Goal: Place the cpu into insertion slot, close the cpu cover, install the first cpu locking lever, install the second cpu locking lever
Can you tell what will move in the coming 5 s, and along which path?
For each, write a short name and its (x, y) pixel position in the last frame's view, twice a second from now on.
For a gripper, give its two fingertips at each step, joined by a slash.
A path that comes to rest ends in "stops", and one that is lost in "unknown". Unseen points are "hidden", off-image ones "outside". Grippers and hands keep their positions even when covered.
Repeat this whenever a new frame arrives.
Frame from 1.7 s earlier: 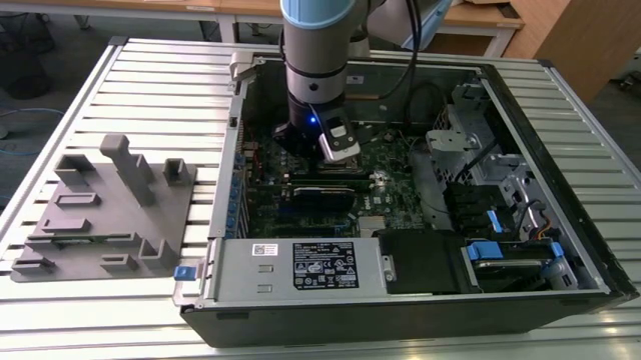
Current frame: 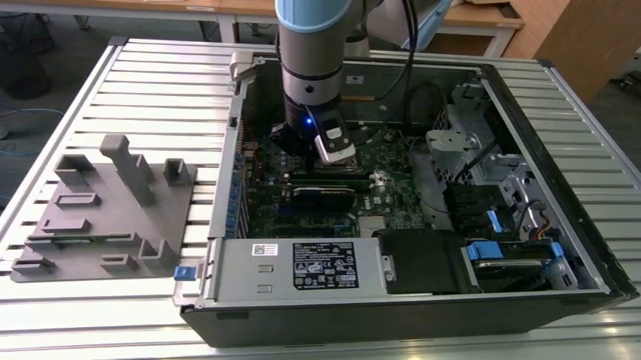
gripper: (312, 196)/(312, 196) (310, 197)/(310, 197) (310, 198)/(310, 198) (310, 198)/(310, 198) (310, 197)/(310, 197) (311, 191)/(310, 190) (311, 185)/(311, 185) (311, 185)/(311, 185) (320, 185)/(320, 185) (333, 184)/(332, 184) (334, 177)/(334, 177)

